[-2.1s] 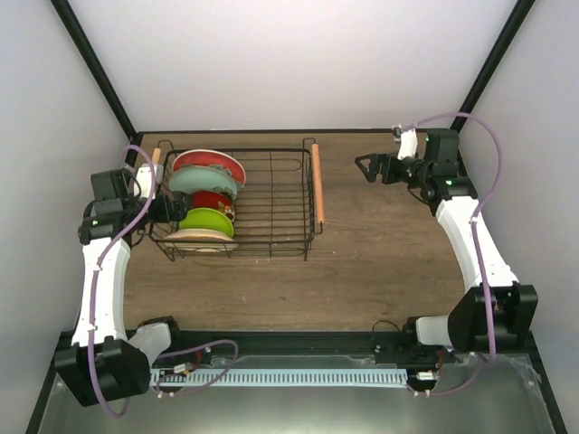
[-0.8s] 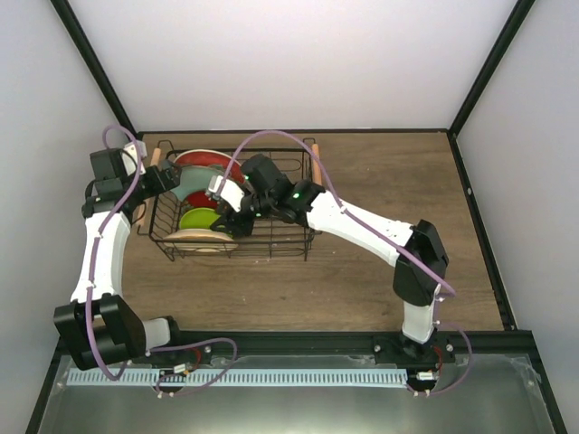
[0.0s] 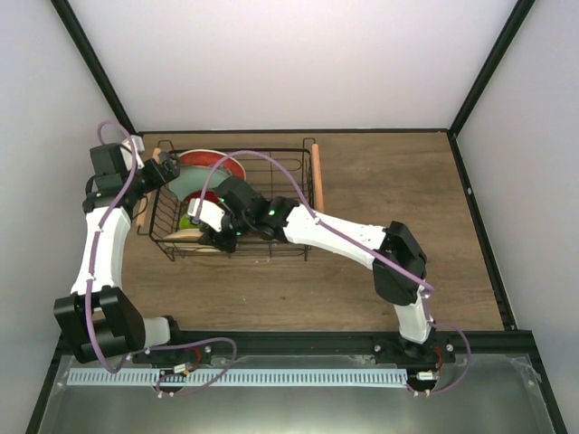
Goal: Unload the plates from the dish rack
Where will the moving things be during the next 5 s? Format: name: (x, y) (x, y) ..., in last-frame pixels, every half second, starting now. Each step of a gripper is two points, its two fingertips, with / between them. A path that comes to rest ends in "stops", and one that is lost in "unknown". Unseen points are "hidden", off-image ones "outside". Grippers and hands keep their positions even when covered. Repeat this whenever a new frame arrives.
beige patterned plate: (200, 241) (198, 239) (198, 237) (200, 236) (200, 238) (201, 235) (202, 229) (208, 211) (274, 148) (361, 90) (452, 150)
robot's left gripper: (154, 174)/(179, 160) (156, 174)/(180, 159) (156, 171)/(179, 156) (157, 172)/(180, 156) (157, 171)/(179, 155) (156, 170)/(179, 155) (153, 164)/(176, 148) (144, 155)/(167, 140) (134, 150)/(158, 133) stops
robot's right gripper: (199, 243)/(201, 233) (195, 233)/(198, 225) (195, 226)/(197, 221) (199, 222)/(200, 217) (207, 232)/(209, 225) (209, 223)/(210, 221) (213, 216)/(214, 214) (222, 205)/(223, 202) (270, 107)/(273, 105) (386, 87)/(389, 87) (466, 156)/(468, 158)

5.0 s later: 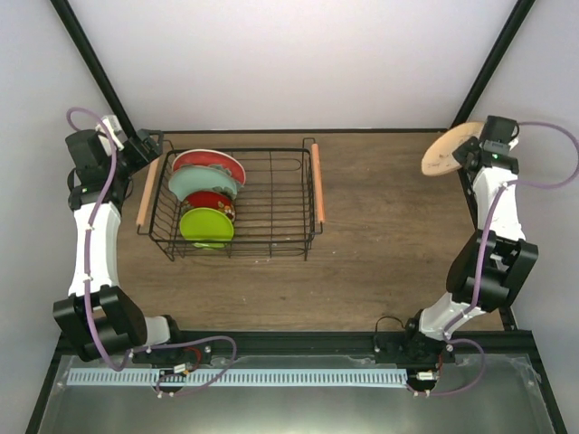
beige patterned plate: (453, 149) (424, 155) (414, 166) (413, 169) (412, 175) stops
robot's left gripper: (138, 149)/(161, 133) (140, 151)/(163, 135) (141, 152)/(163, 136) (142, 154)/(164, 138) (143, 156)/(165, 140) stops
robot's right gripper: (468, 155)/(470, 157) (439, 165)/(440, 167) (429, 174)/(430, 176) (425, 171)/(429, 184) (420, 182)/(428, 202) (416, 168)/(435, 192) (304, 96)/(328, 87) (220, 142)/(229, 127) (206, 155)/(212, 142) (202, 179)/(207, 167) (207, 182)/(213, 170)

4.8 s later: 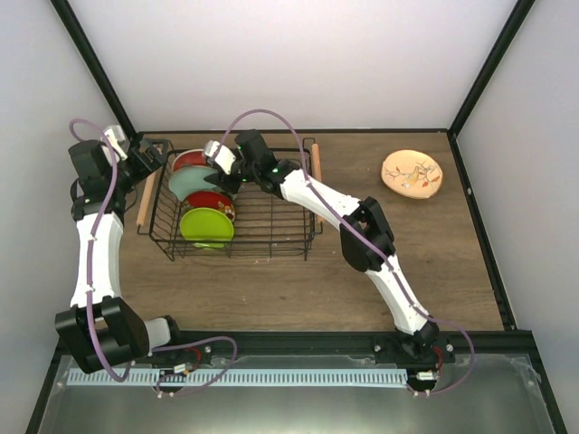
mint flower plate: (203, 186) (203, 185) (201, 185) (210, 167) (231, 123) (285, 125) (348, 144) (407, 163) (413, 167) stops
robot's right gripper: (205, 180)/(210, 168) (213, 178)/(215, 173) (213, 175)/(215, 172) (222, 165)/(223, 162) (242, 124)/(244, 121) (341, 66)/(344, 65) (433, 118)/(435, 120) (422, 169)/(423, 172) (434, 172)/(435, 175) (428, 180)/(428, 183) (427, 177)/(427, 180)

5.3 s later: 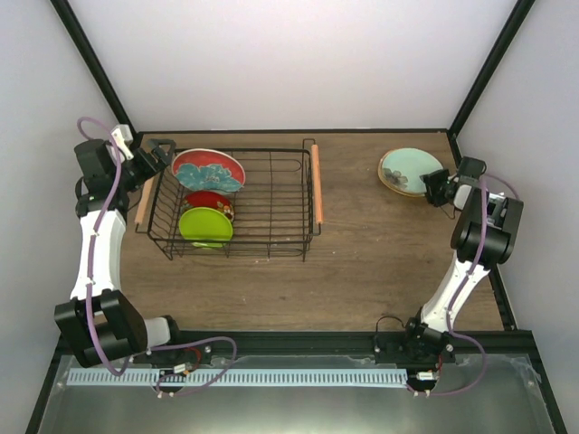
robot's right gripper: (423, 177)/(425, 188) (427, 173)/(434, 187) (424, 184)/(434, 197) (428, 179)/(439, 193) (334, 100)/(347, 101) (245, 110)/(255, 101) (214, 145)/(220, 135) (216, 157)/(222, 147) (218, 163)/(222, 157) (222, 157)/(223, 155) (226, 154)/(227, 152)

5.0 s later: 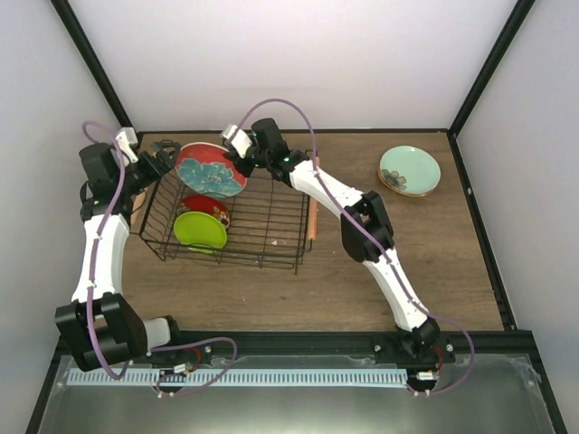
red and teal plate: (211, 169) (236, 129) (296, 68) (360, 110) (423, 154) (420, 153) (416, 158) (413, 163) (411, 168) stops
robot's right gripper: (226, 154)/(227, 153) (248, 115)/(249, 114) (320, 61)/(321, 61) (422, 116)/(423, 116) (445, 163)/(446, 164) (441, 161)/(441, 163) (436, 167)/(437, 169) (433, 170)/(433, 171) (425, 176)/(429, 189) (425, 177)/(434, 193) (428, 169)/(441, 187)

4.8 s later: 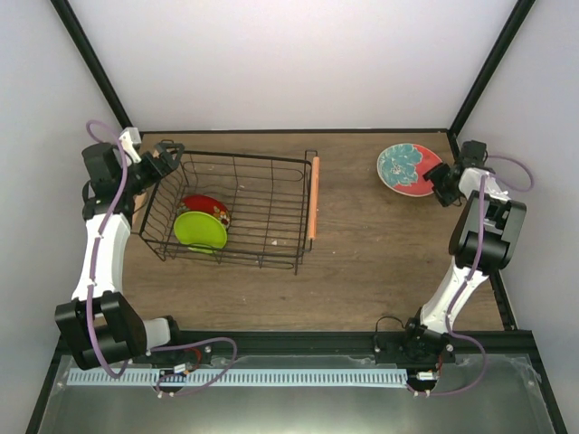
small dark red floral plate: (204, 213) (204, 213) (204, 213) (204, 213) (204, 213) (204, 213) (204, 213) (205, 211) (210, 206) (210, 178) (229, 142)
lime green plate: (200, 232) (200, 232) (200, 232) (200, 232) (200, 232) (200, 232) (200, 232) (201, 232) (207, 226) (211, 222) (211, 222)
black wire dish rack: (229, 206) (229, 206) (229, 206) (229, 206) (229, 206) (229, 206) (229, 206) (230, 205) (235, 200) (240, 198) (240, 198)
robot's left gripper: (164, 160)/(182, 146) (164, 161)/(184, 149) (163, 159)/(183, 147) (161, 161)/(181, 148) (159, 164)/(179, 150) (153, 167)/(175, 152) stops
robot's right gripper: (425, 179)/(437, 196) (398, 128)/(416, 137) (271, 110)/(283, 100) (215, 158)/(220, 151) (210, 186)/(216, 177) (208, 200)/(214, 190) (209, 209)/(215, 199) (214, 202)/(215, 200) (217, 195)/(218, 194) (219, 161)/(219, 160) (250, 127)/(251, 126)

